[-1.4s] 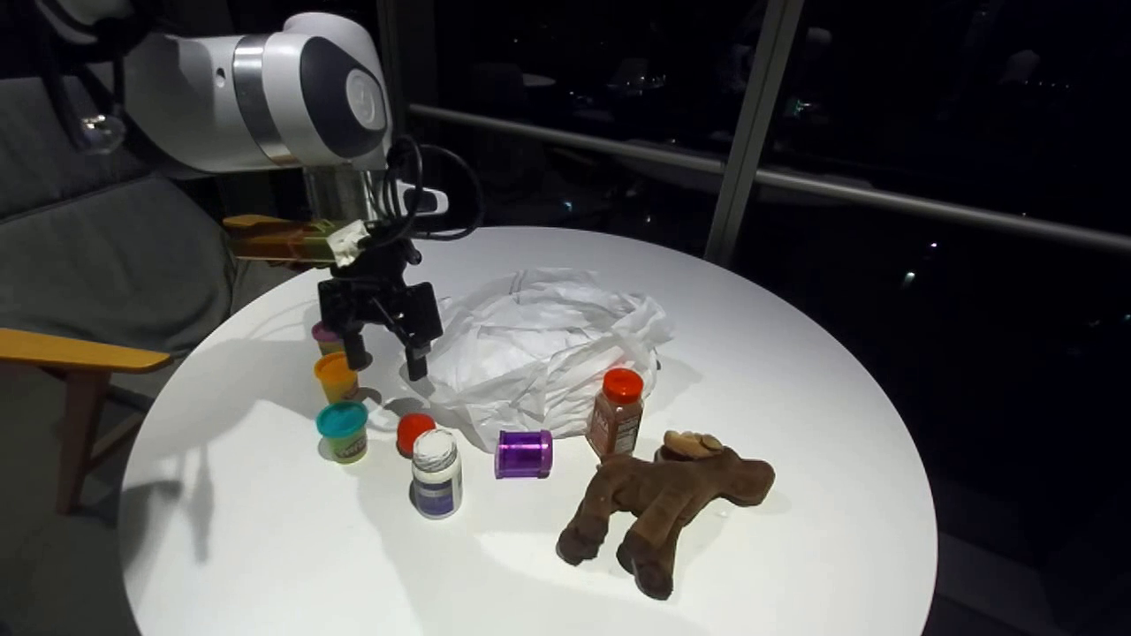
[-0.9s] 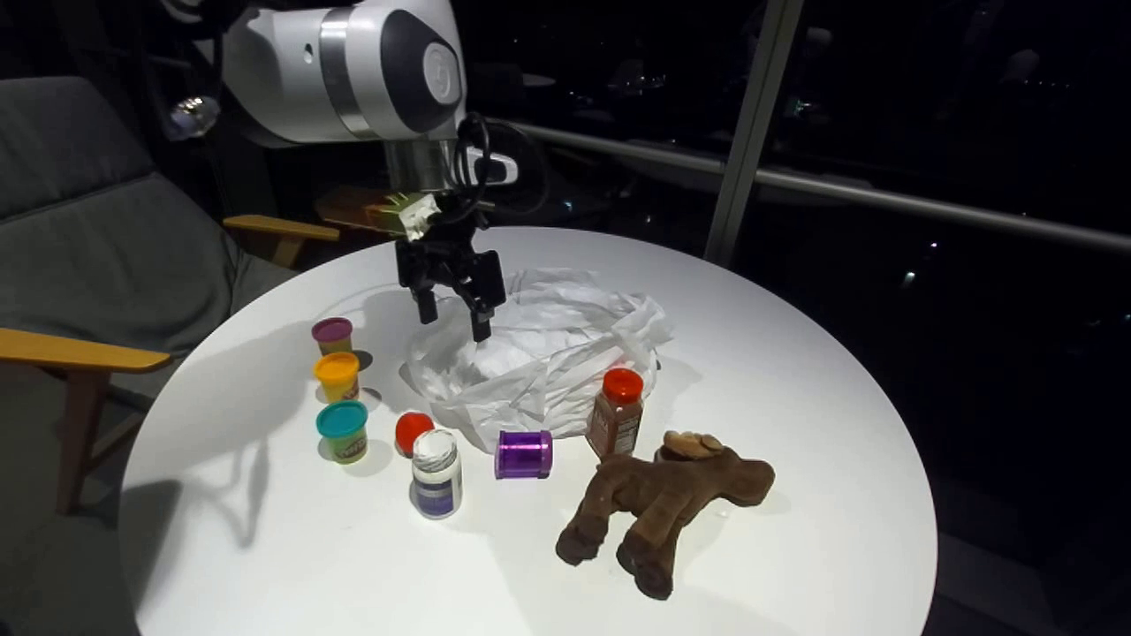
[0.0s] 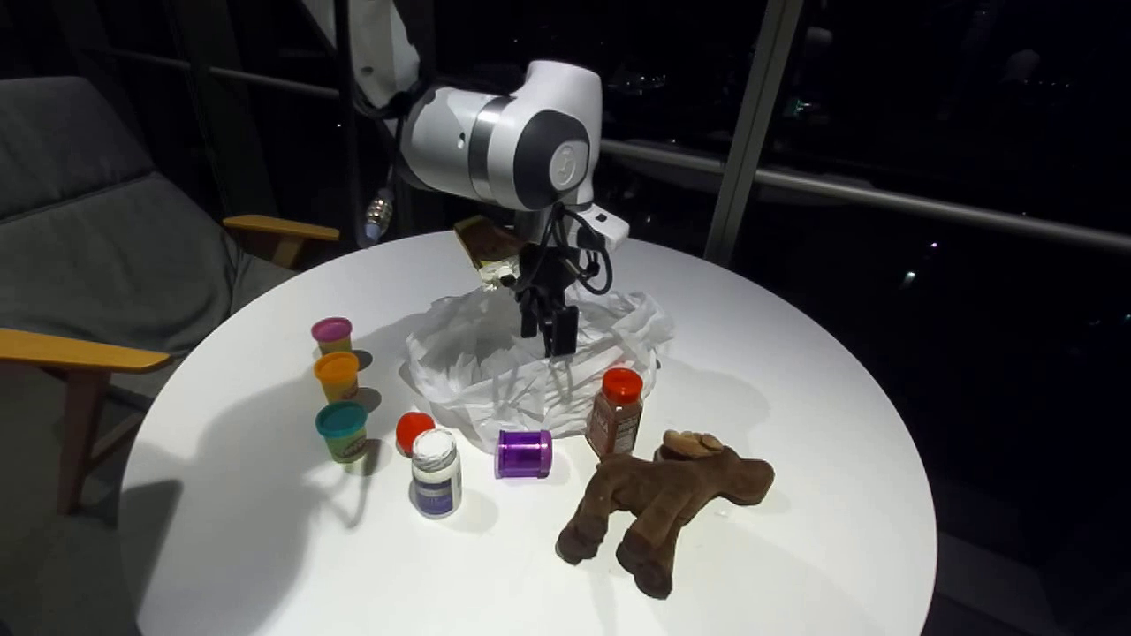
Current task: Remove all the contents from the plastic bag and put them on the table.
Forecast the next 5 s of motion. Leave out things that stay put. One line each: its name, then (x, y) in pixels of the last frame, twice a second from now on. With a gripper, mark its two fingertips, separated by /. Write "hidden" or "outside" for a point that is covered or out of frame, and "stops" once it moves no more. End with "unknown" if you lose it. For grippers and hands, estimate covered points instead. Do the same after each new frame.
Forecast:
yellow play dough tub with red-orange lid: hidden hidden hidden (594, 373) hidden hidden (567, 336) (469, 309) (374, 309) (291, 322) (247, 357)
gripper: (552, 374)/(528, 340) (571, 383)/(556, 349) (591, 376)/(579, 345) (592, 390)/(582, 362) (604, 381)/(594, 358) (603, 380)/(596, 365) (569, 337)/(562, 323) (468, 304)/(458, 292) (378, 303)/(364, 297) (278, 309)/(262, 306) (245, 346)/(225, 337)

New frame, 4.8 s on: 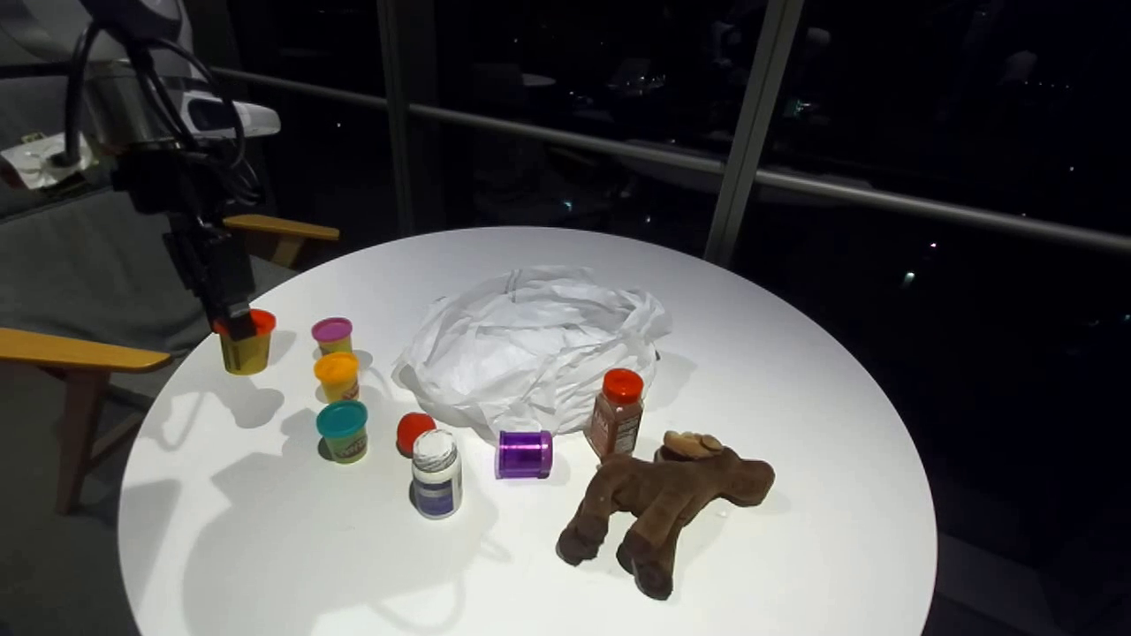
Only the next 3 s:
yellow play dough tub with red-orange lid: (246, 341) (250, 381) (254, 406) stops
gripper: (246, 332)/(228, 325) (250, 375)/(230, 365) (258, 400)/(238, 390) (284, 363)/(245, 345) (382, 312)/(329, 307) (475, 241)/(387, 244) (400, 95)/(297, 83)

